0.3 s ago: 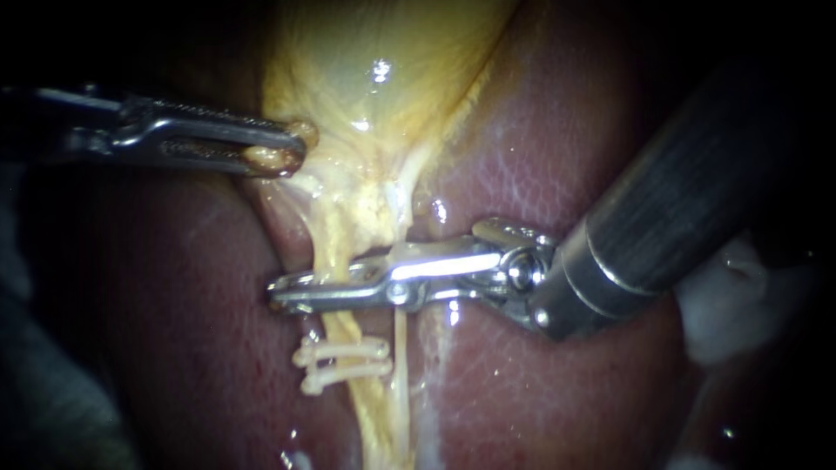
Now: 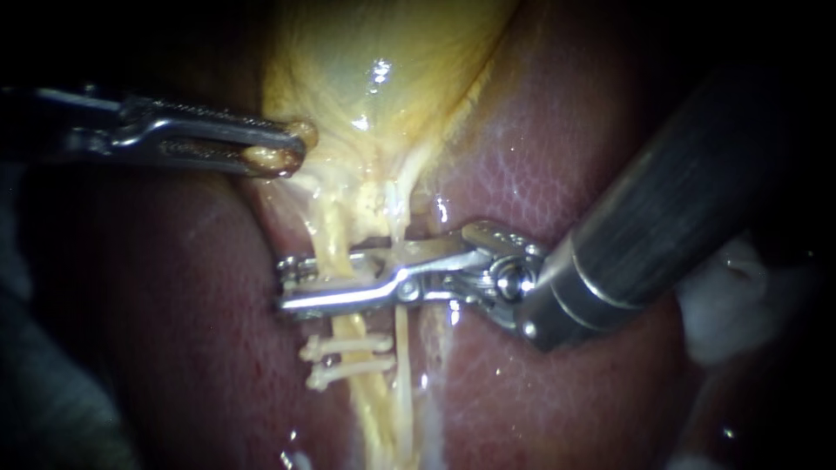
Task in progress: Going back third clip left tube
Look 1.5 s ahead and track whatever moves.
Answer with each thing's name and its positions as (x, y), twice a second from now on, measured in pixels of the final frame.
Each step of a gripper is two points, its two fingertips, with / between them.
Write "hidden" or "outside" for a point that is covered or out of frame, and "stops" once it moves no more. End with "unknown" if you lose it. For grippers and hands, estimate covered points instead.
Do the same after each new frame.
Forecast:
left gripper: (306, 141)/(298, 163) (303, 141)/(295, 163) (302, 141)/(294, 163) (321, 149)/(313, 171)
right gripper: (281, 265)/(280, 305) (349, 252)/(342, 309) (487, 240)/(487, 329) (515, 234)/(516, 321)

